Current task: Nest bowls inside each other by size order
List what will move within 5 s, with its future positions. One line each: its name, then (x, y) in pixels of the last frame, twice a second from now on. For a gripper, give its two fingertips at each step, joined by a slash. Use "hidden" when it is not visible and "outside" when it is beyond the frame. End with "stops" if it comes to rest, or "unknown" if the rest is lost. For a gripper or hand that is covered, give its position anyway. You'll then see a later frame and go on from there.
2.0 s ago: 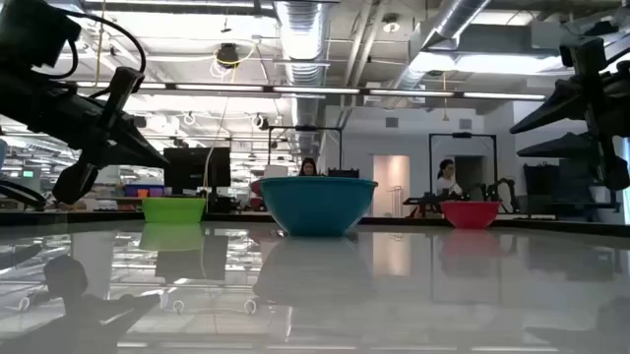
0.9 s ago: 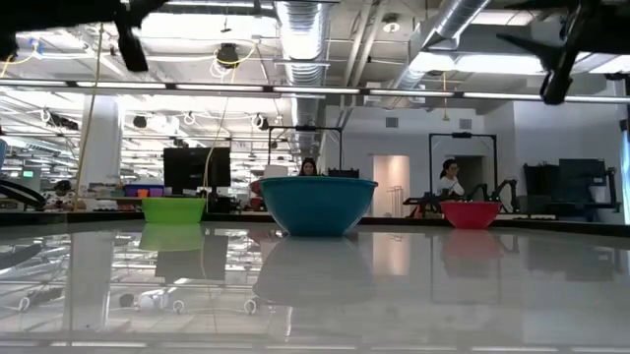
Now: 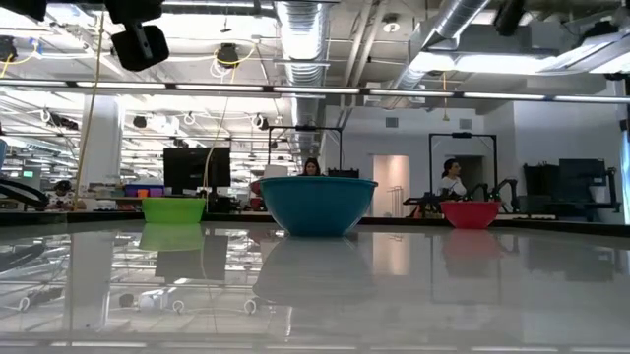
robot's left gripper: outside (206, 7)/outside (71, 50)/(65, 29) outside outside outside (207, 147)/(209, 140) (221, 128)/(223, 121) (222, 127)/(224, 120) (226, 125)/(229, 118) (234, 90)/(236, 83)
robot's right gripper: outside outside outside outside outside outside outside outside outside outside outside/(4, 162)

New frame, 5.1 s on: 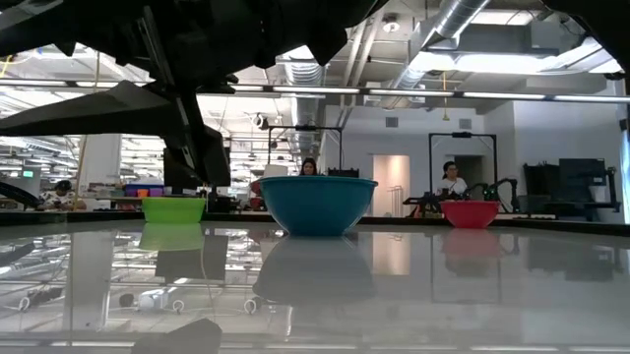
light blue bowl: hidden hidden hidden hidden hidden (33, 151) (137, 157) (153, 157) (153, 155) (204, 115) (353, 37)
robot's left gripper: (234, 88)/(236, 81) (219, 96)/(221, 88) outside outside outside outside outside (55, 224)/(54, 221) (81, 221)/(81, 218) (82, 225)/(82, 222) (86, 229)/(86, 226)
robot's right gripper: outside outside outside/(1, 159) (42, 84)/(73, 135) (151, 63)/(169, 96) (171, 69)/(192, 103) (224, 101)/(246, 134) (243, 150)/(269, 182) (226, 182)/(257, 212) (235, 246)/(241, 251) (340, 130)/(343, 135)

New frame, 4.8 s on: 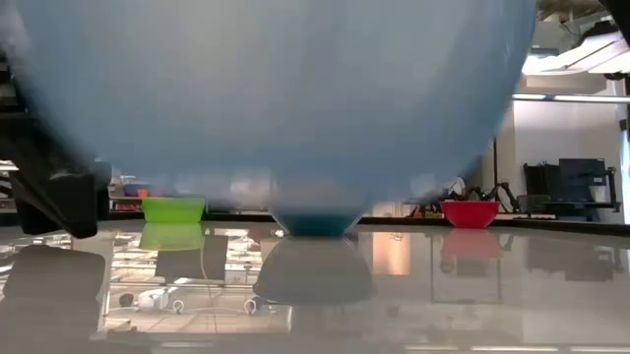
light blue bowl: (281, 59) (463, 5) (567, 37) hidden hidden hidden hidden hidden hidden hidden hidden
teal bowl: (317, 205) (317, 205) (317, 205) (317, 205) (317, 205) (317, 205) (317, 205) (317, 205) (317, 205) (326, 200) (334, 196)
robot's left gripper: (82, 228)/(82, 225) (97, 225)/(97, 222) (126, 217)/(126, 214) (144, 200)/(144, 196) (155, 186)/(156, 183) (156, 185)/(156, 182) (158, 184)/(158, 180) (230, 143)/(230, 140) (263, 68)/(263, 66) (230, 44)/(231, 41) (227, 45)/(228, 42)
robot's right gripper: (314, 202)/(318, 206) (462, 61)/(463, 65) outside outside outside outside outside (453, 12)/(480, 46) (378, 58)/(389, 86) (357, 144)/(349, 163) (347, 229)/(339, 237)

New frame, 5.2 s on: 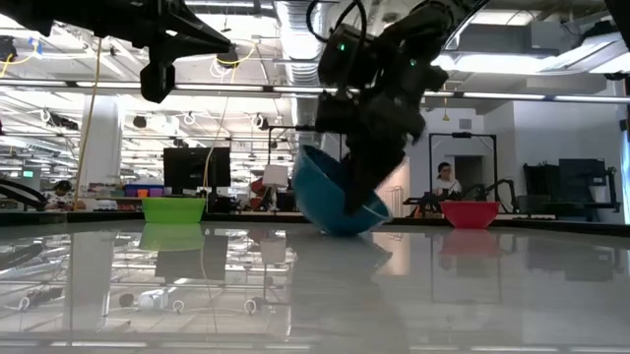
teal bowl: (338, 194) (348, 152) (438, 69) (545, 34) hidden hidden hidden hidden hidden hidden hidden
translucent olive-yellow bowl: hidden hidden hidden hidden hidden hidden (623, 92) (621, 98) (618, 106) stops
robot's left gripper: (228, 45)/(228, 43) (225, 58)/(225, 56) (221, 71)/(221, 69) (220, 73)/(220, 71) (220, 73)/(220, 71) (220, 76)/(221, 74) (220, 77)/(221, 75) (219, 81)/(219, 79) (217, 84)/(218, 83) (227, 86)/(228, 85) (217, 99)/(218, 97)
robot's right gripper: (340, 234)/(338, 237) (351, 132)/(351, 136) (450, 24)/(448, 33) outside outside outside outside outside outside outside (420, 30)/(427, 50)

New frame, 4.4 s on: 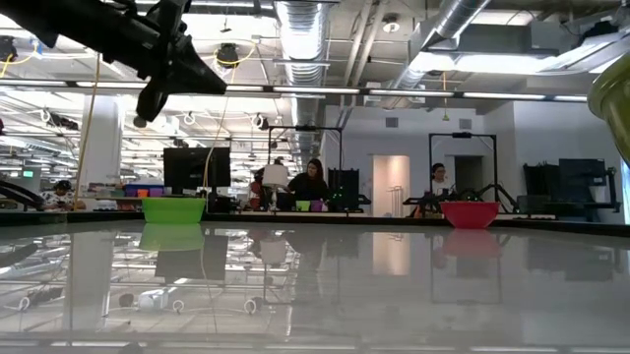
lime green bowl: (173, 209) (173, 209) (173, 209) (173, 209) (173, 209) (169, 207) (164, 206) (164, 209) (190, 198) (256, 168) (350, 84)
robot's left gripper: (224, 89)/(225, 87) (226, 89)/(226, 87) (194, 140)/(195, 139) (204, 157)/(205, 157) (193, 180)/(194, 180) (180, 206)/(181, 206) (181, 199)/(181, 199) (180, 199)/(185, 199) (172, 201)/(172, 201) (239, 155)/(239, 155) outside
robot's right gripper: outside (425, 14)/(431, 37) (416, 79)/(423, 93) (446, 142)/(452, 148) (441, 159)/(448, 164) (445, 151)/(452, 157) (448, 149)/(454, 154) (452, 149)/(459, 155) (452, 147)/(458, 154) (451, 145)/(456, 153) (464, 132)/(471, 139)

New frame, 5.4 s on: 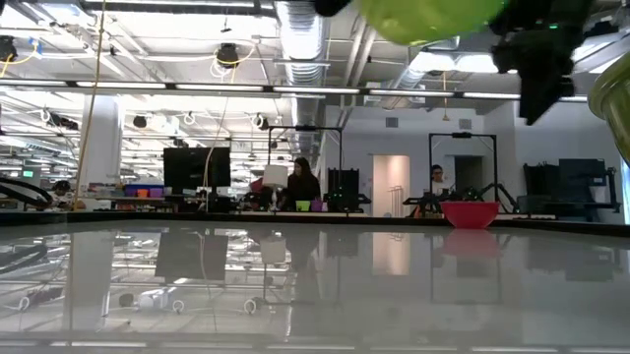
lime green bowl: (431, 5) (563, 2) (586, 71) (622, 25) hidden hidden hidden hidden hidden hidden hidden
red bowl: (471, 214) (471, 214) (471, 214) (471, 214) (471, 214) (471, 214) (471, 214) (471, 214) (471, 214) (471, 210) (470, 174)
robot's right gripper: (516, 130)/(525, 138) (555, 134)/(567, 144) (535, 123)/(547, 135) (534, 124)/(546, 135) (514, 109)/(525, 124) (508, 140)/(519, 153) (470, 146)/(479, 158) (469, 189)/(481, 196) (461, 201)/(469, 204) (465, 232)/(471, 233) (445, 170)/(447, 172)

